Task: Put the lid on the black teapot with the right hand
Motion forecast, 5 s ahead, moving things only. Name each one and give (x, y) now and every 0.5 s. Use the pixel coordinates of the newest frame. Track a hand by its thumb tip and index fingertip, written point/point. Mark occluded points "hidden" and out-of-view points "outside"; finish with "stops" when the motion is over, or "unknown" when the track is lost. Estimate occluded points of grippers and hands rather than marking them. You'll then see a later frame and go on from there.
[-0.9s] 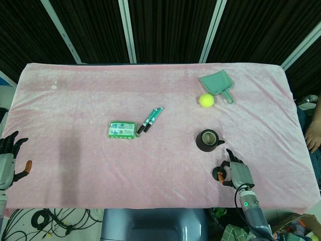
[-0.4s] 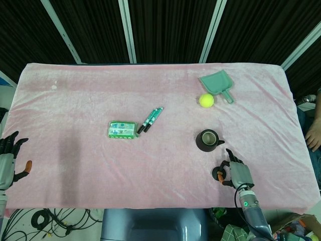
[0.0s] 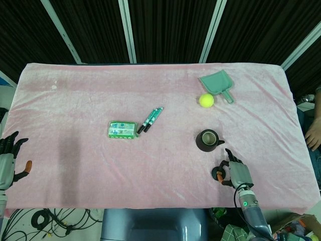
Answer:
black teapot lid: (219, 174) (217, 172) (220, 165) (222, 142) (222, 132) (220, 134) (216, 134) (212, 136) (211, 136) stops
right robot hand: (218, 174)/(219, 171) (217, 173)/(219, 169) (220, 167)/(221, 163) (222, 143)/(223, 139) (222, 133)/(223, 129) (220, 134)/(221, 130) (216, 135)/(217, 131) (212, 136)/(213, 132) (211, 137)/(212, 133) stops

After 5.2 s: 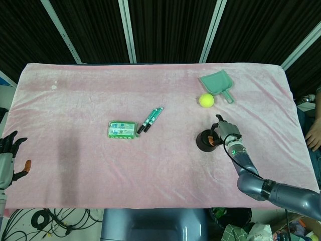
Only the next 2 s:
right robot hand: (210, 139)/(211, 135) (210, 140)/(212, 135) (211, 141)/(214, 129) (224, 144)/(229, 111) (251, 159)/(257, 122)

